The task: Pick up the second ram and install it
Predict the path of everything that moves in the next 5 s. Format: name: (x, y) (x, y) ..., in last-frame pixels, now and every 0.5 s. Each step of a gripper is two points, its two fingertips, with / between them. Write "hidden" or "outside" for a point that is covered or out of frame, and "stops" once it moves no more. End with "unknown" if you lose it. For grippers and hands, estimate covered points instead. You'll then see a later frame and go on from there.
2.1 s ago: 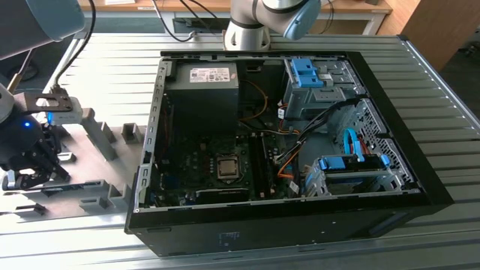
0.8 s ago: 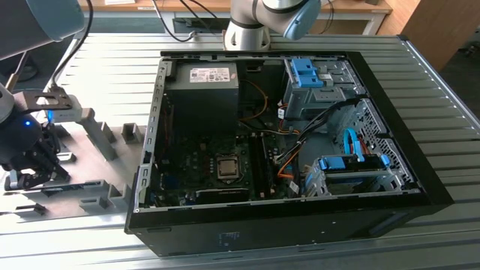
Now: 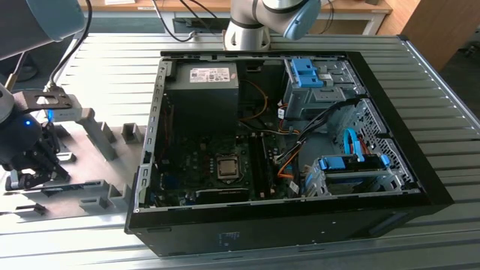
gripper: (67, 183)/(67, 184) (68, 183)/(67, 184) (69, 179)/(66, 188) (69, 179)/(66, 189) (68, 182)/(65, 192) (69, 184)/(66, 195) (71, 186)/(68, 196) (73, 188)/(70, 198) (74, 190)/(71, 200) stops

